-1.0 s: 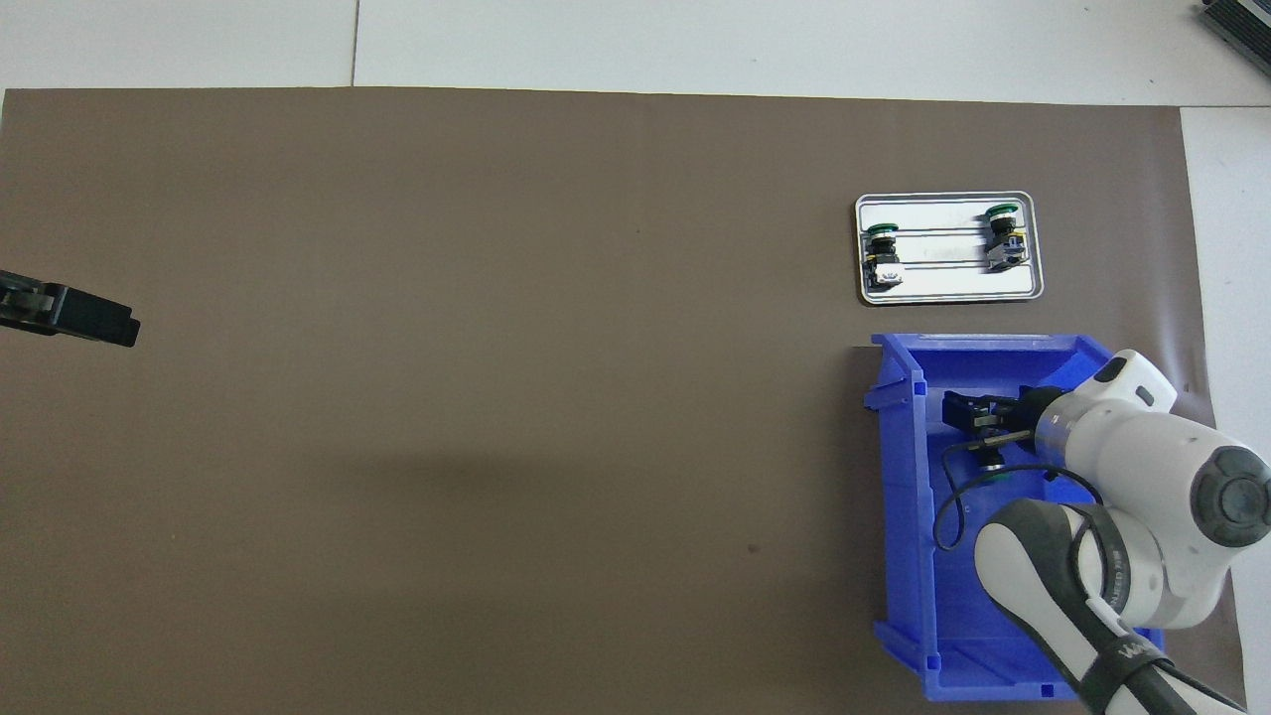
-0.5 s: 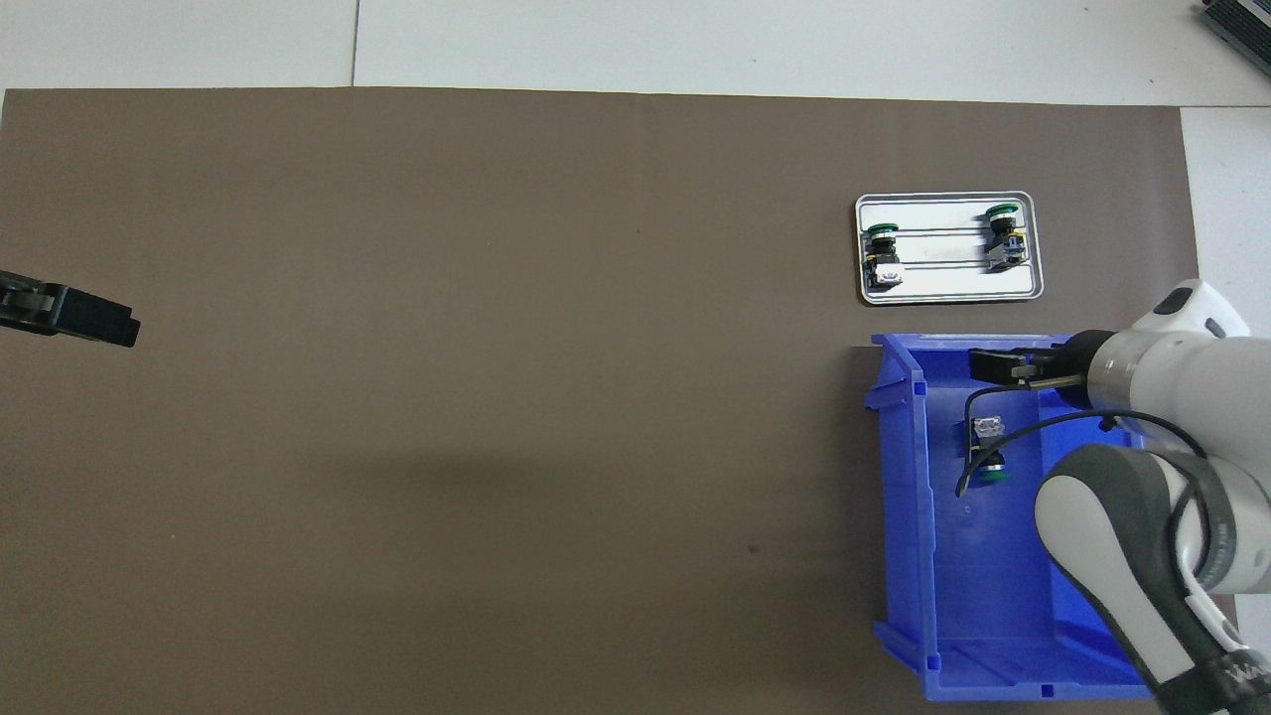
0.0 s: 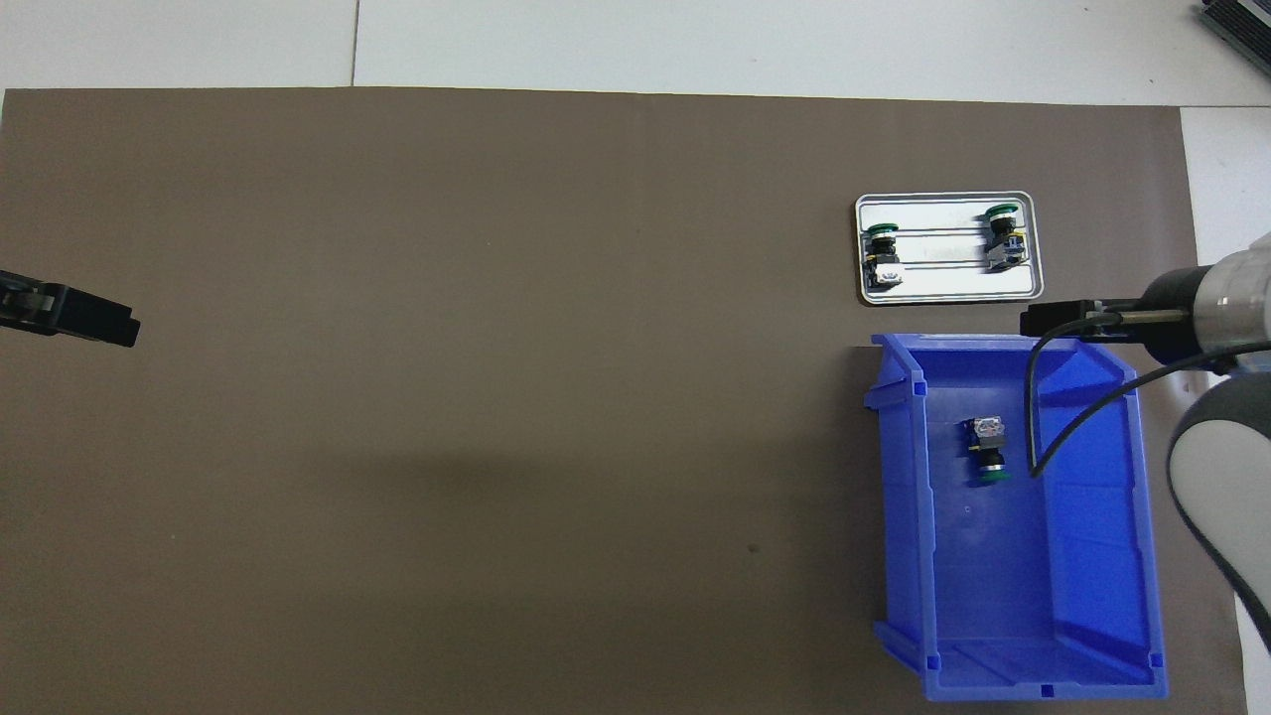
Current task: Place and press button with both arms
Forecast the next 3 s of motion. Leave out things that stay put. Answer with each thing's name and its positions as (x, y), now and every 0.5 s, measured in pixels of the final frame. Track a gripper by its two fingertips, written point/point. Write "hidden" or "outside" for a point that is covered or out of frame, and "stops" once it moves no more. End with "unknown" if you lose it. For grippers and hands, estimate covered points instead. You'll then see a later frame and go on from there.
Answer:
robot's right gripper: (1111, 328)/(1023, 325) (1260, 323)/(1150, 317) (1253, 336)/(1145, 329) (1263, 336)/(1154, 328) (1262, 338)/(1152, 331) outside/(1165, 338) outside/(1166, 339)

